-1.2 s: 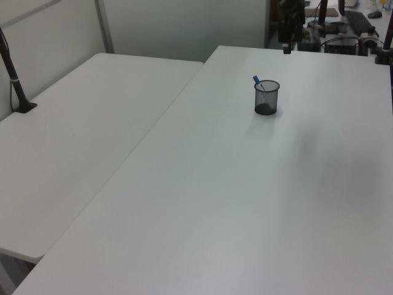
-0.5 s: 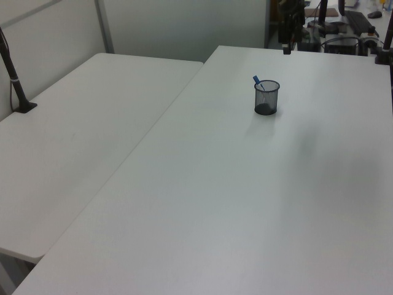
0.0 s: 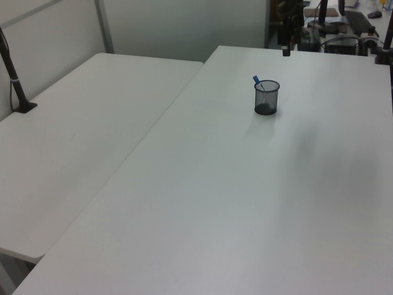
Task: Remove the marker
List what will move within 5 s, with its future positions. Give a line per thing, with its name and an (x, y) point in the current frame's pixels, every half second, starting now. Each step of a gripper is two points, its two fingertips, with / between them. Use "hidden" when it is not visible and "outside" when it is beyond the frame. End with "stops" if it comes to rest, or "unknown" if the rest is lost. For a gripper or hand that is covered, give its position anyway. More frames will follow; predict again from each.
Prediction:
white marker with blue cap: (263, 92) (263, 92) (263, 92) (263, 92) (263, 92) (263, 92) (263, 92) (262, 88) (265, 69) (274, 80) (279, 111)
gripper: (297, 45)/(287, 56) (295, 48)/(285, 59) (289, 43)/(278, 55) (284, 41)/(271, 52) (270, 62)/(260, 72) (264, 72)/(256, 79) (258, 79)/(252, 84) (253, 77)/(251, 79) (253, 42)/(251, 44) (263, 67)/(261, 68) (263, 107)/(262, 109)

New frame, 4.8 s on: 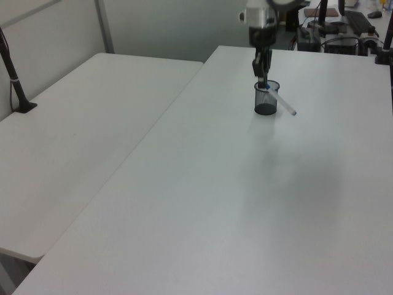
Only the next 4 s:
white marker with blue cap: (278, 98) (281, 124) (279, 148) (274, 165) (271, 178) (269, 187) stops
gripper: (263, 85)/(262, 87) (265, 119)/(264, 121) (267, 124)/(263, 131) (264, 87)/(256, 98) (282, 52)/(274, 61) (285, 52)/(276, 62) (286, 51)/(277, 61) stops

